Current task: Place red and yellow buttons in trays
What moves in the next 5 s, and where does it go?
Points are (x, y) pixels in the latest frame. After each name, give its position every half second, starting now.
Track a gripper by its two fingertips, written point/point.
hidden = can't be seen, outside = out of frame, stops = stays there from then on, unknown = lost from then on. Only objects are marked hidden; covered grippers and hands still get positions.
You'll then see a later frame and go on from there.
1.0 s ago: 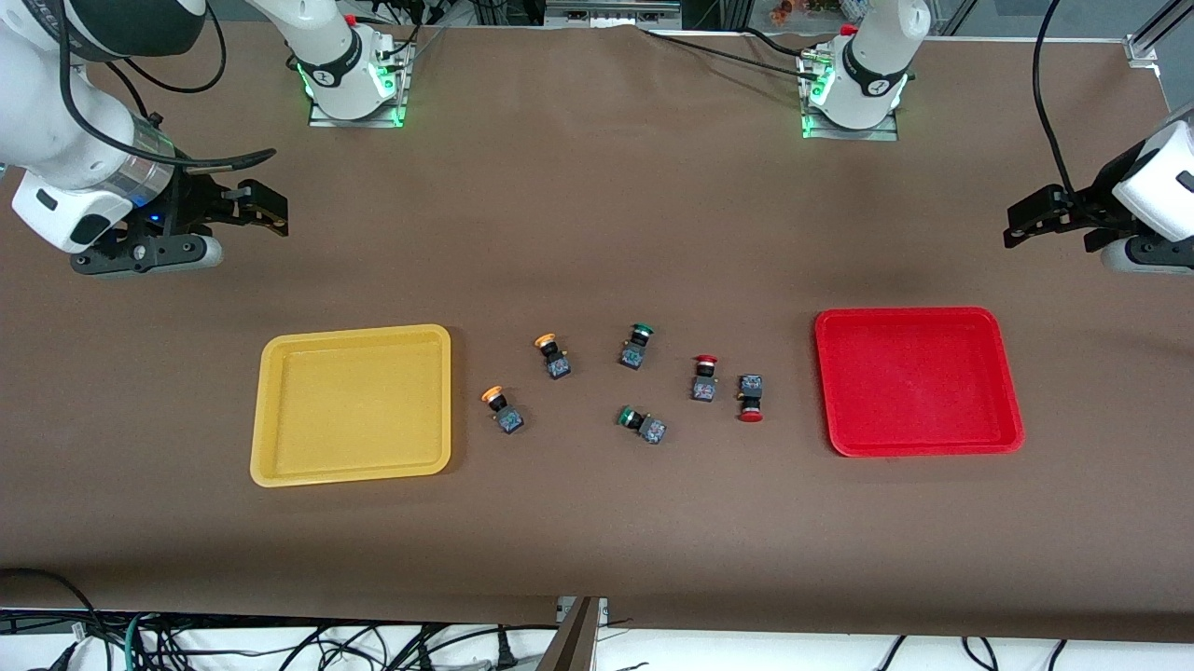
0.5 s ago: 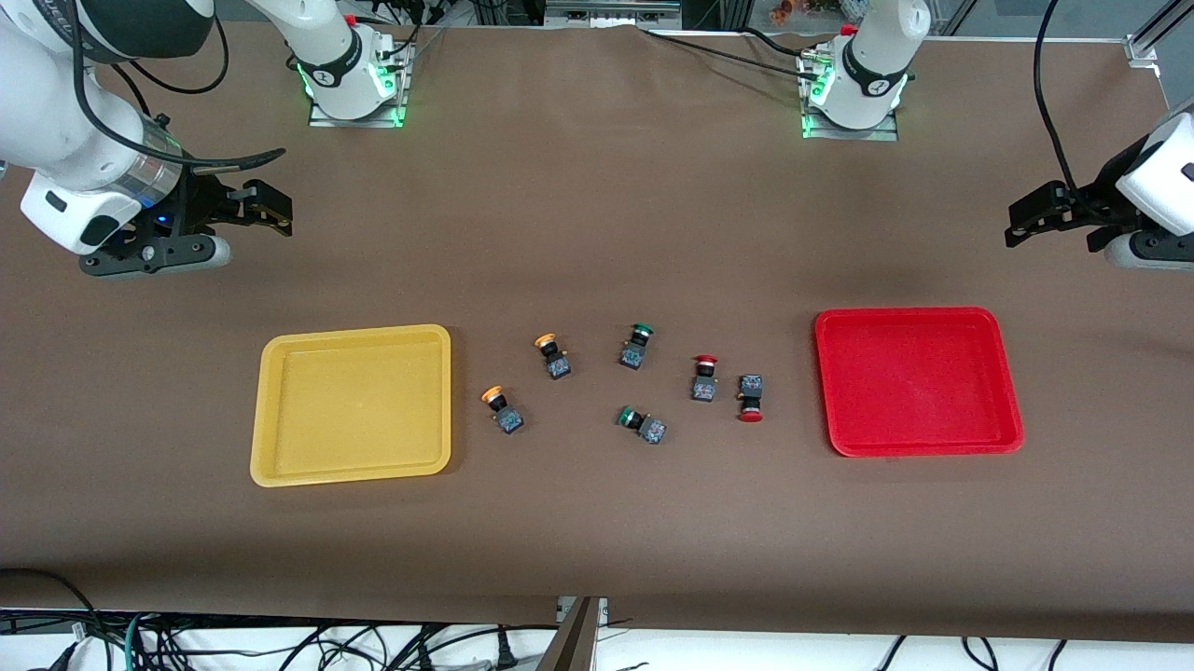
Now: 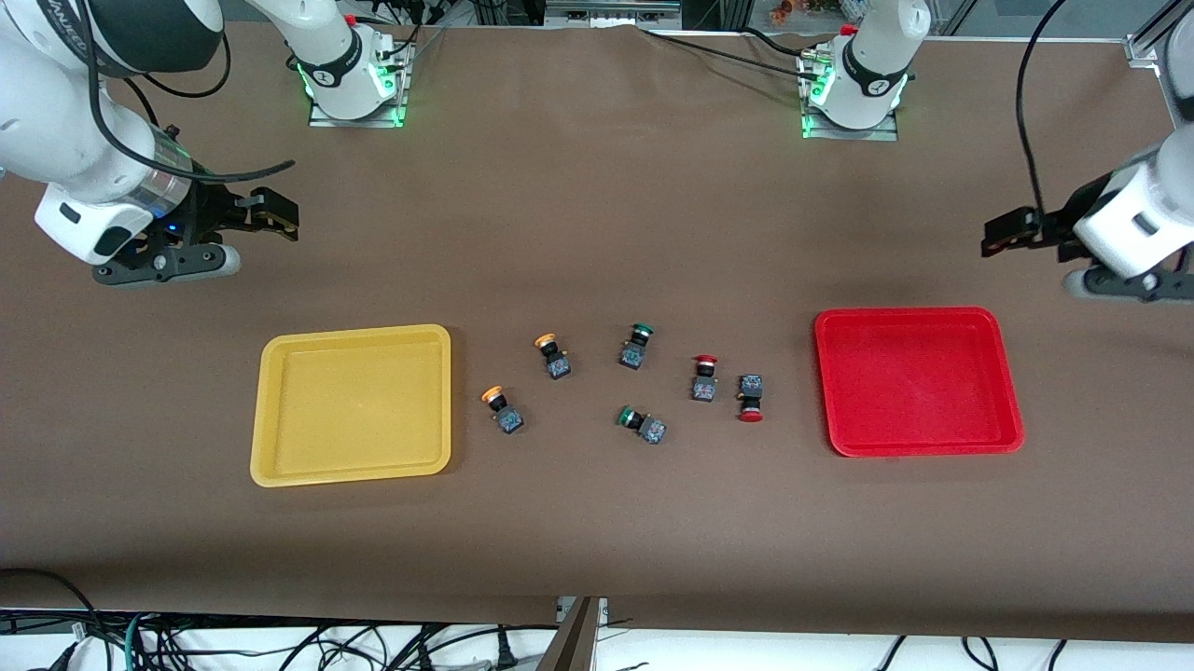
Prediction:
yellow push button: (502, 410) (502, 410) (502, 410) (502, 410) hidden hidden hidden (358, 416) stops
red push button: (750, 397) (750, 397) (750, 397) hidden hidden hidden (884, 380) hidden hidden (884, 380) (884, 380)
robot's left gripper: (986, 249)/(1057, 253) (836, 338)/(895, 351) (765, 396)/(815, 408) (728, 397)/(775, 409) (744, 399)/(766, 404) (805, 417)/(829, 422) (881, 379)/(905, 383) (836, 376)/(887, 389) (696, 367)/(746, 375) (689, 382)/(733, 388) (702, 392)/(724, 395)
robot's right gripper: (221, 245)/(290, 236) (239, 260)/(307, 249) (398, 362)/(452, 344) (483, 413)/(529, 390) (487, 422)/(525, 403) (477, 413)/(499, 404) (368, 431)/(391, 419) (344, 422)/(383, 406) (482, 382)/(532, 370) (532, 369)/(579, 361) (530, 373)/(559, 369)

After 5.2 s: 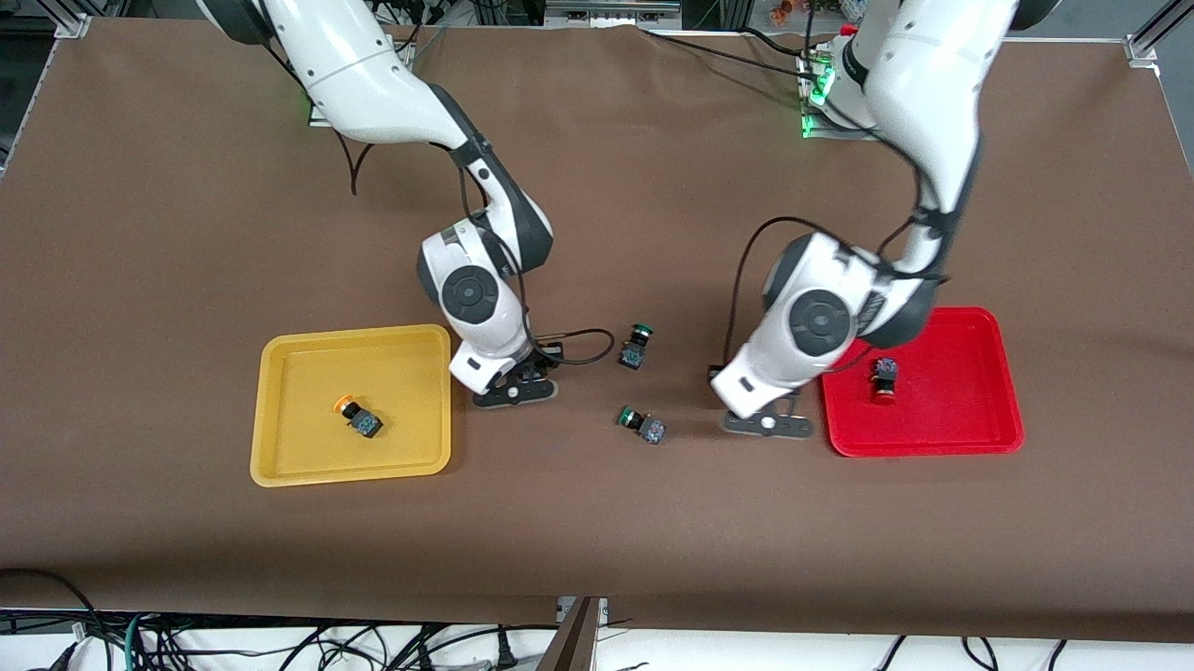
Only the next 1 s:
robot's left gripper: (731, 390)/(753, 393) (910, 375)/(935, 381) (917, 378)/(958, 390)
robot's right gripper: (519, 375)/(540, 372) (407, 406)/(429, 398) (387, 393)/(431, 383)

